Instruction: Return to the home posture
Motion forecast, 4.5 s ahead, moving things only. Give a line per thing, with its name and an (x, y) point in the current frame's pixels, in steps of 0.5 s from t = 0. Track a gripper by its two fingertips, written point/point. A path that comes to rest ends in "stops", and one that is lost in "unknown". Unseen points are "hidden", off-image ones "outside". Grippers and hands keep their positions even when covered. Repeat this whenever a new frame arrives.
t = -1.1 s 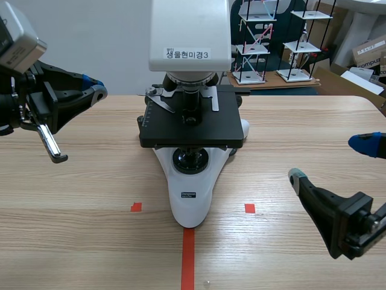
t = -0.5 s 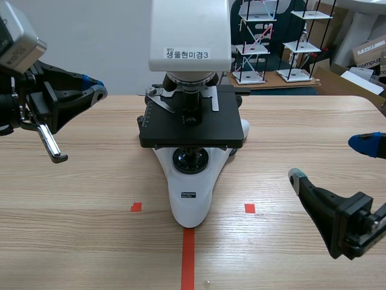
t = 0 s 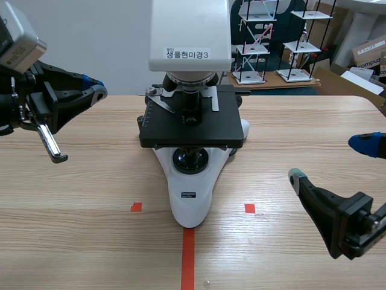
robot's left gripper: (106, 90)/(106, 90) (91, 97)/(101, 112) outside/(17, 119) outside/(22, 152) outside/(35, 169) outside/(43, 155) stops

